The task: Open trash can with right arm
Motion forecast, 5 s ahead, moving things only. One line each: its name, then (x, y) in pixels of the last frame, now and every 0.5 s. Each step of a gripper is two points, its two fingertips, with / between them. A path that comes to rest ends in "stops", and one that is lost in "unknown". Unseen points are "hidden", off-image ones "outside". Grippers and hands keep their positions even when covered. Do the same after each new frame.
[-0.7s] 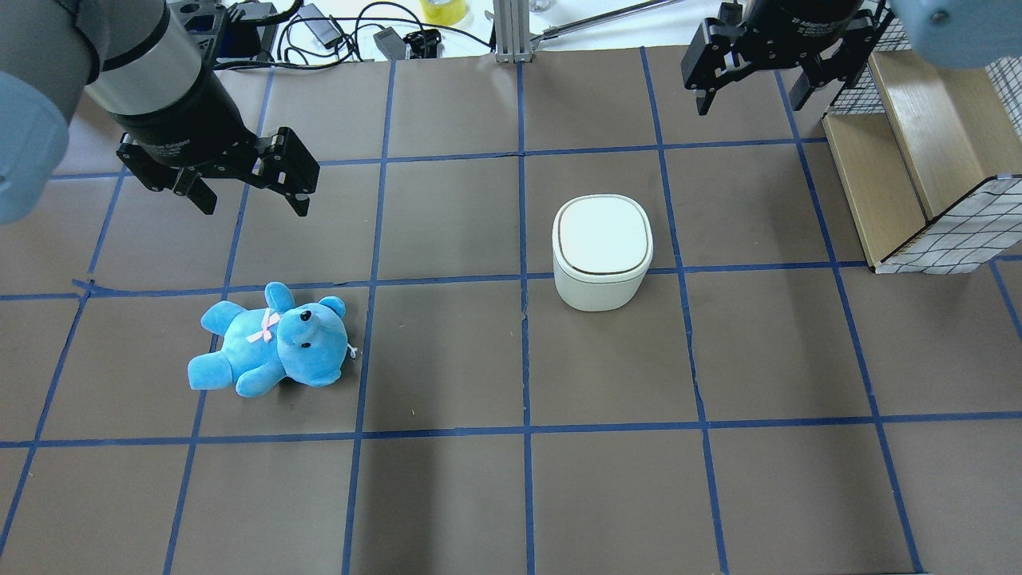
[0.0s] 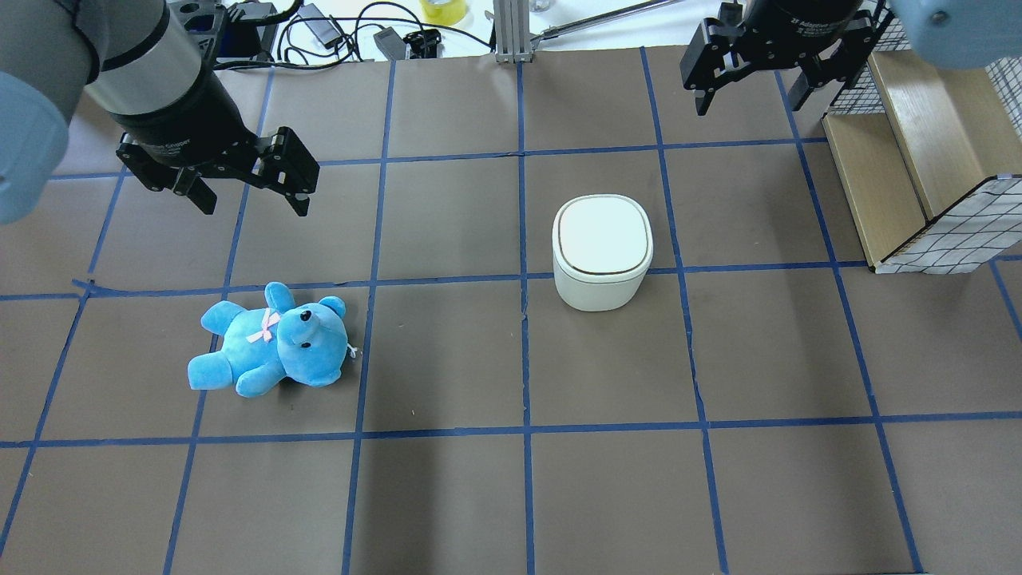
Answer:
robot's right gripper: (704, 111)/(790, 107) (713, 118)/(778, 116) (701, 159)/(703, 159) (651, 209)/(651, 209) (642, 233)/(643, 232) (640, 235)/(641, 235) (638, 239)/(638, 239) (647, 226)/(656, 225) (661, 169)/(731, 167) (732, 118)/(821, 119) (718, 109)/(806, 113)

